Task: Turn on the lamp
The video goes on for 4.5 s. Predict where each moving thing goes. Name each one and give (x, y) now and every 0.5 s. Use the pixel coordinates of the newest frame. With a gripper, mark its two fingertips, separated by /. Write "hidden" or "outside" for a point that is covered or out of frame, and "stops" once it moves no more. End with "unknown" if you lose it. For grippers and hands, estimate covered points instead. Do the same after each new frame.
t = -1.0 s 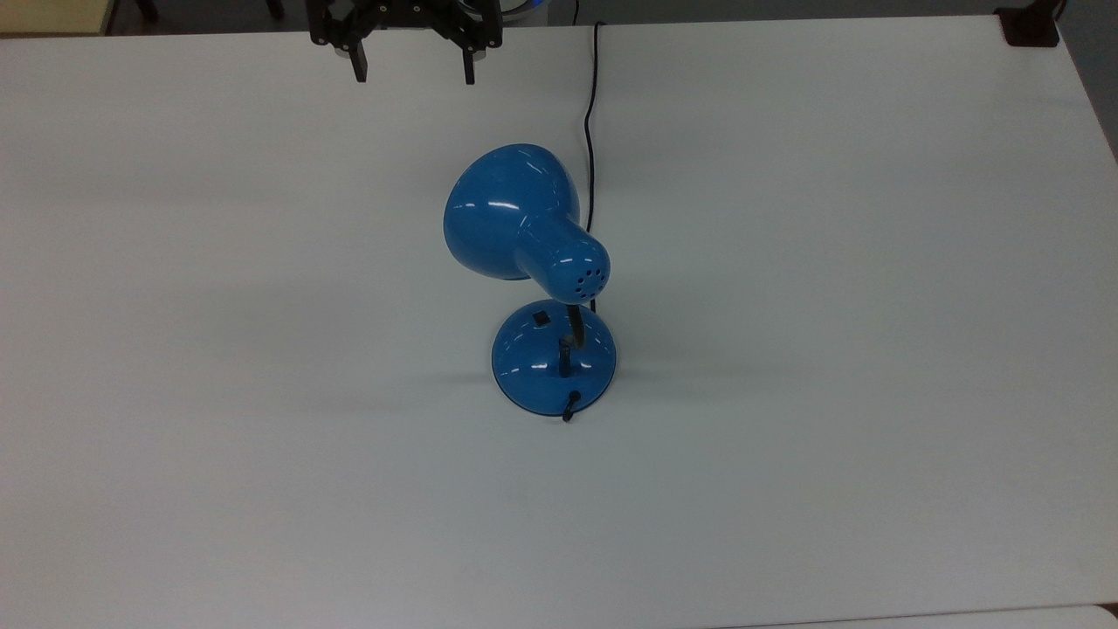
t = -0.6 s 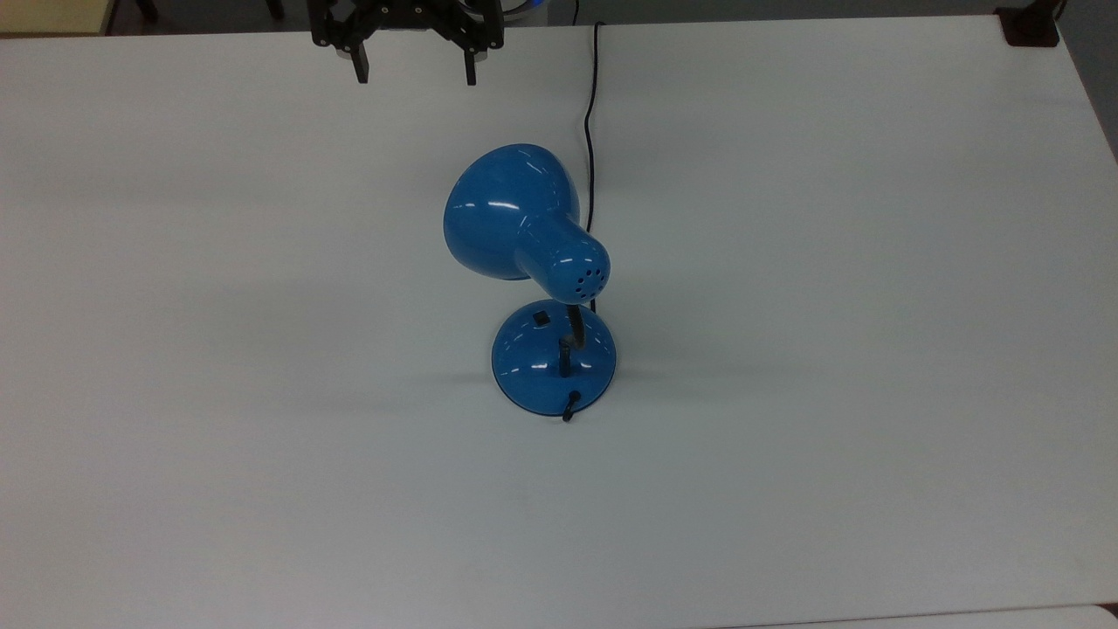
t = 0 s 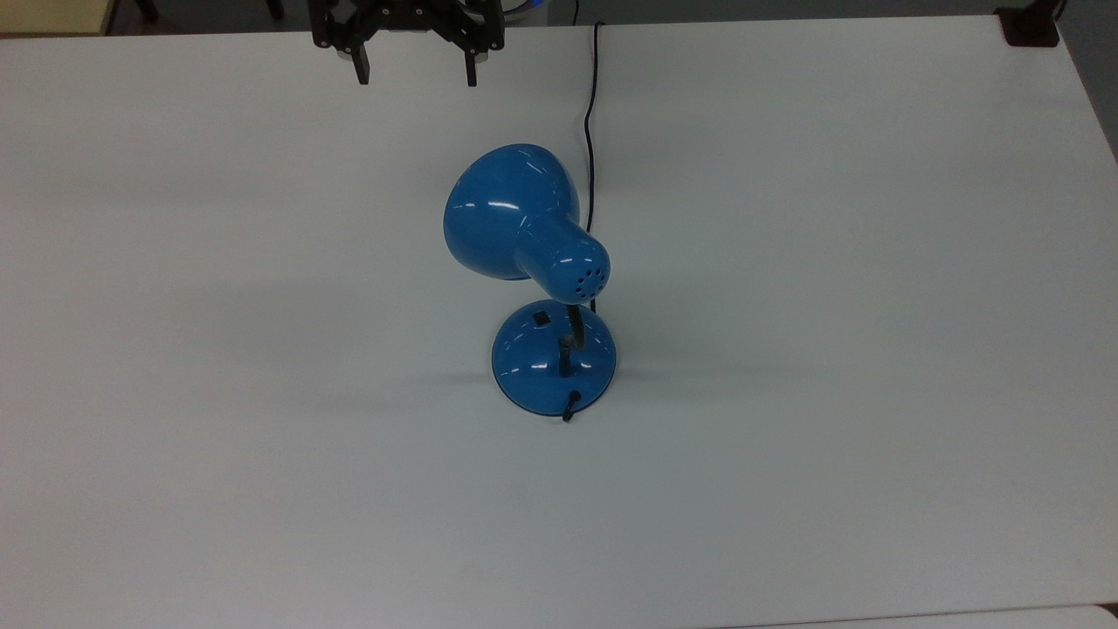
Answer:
gripper: (369, 75)/(467, 80) (371, 77)/(469, 80) (399, 116)/(486, 93) (474, 209)/(505, 203) (531, 279)/(532, 279) (544, 311)/(545, 311) (545, 321)/(546, 321) (546, 324)/(547, 324) (536, 251)/(537, 251) (480, 126)/(522, 124)

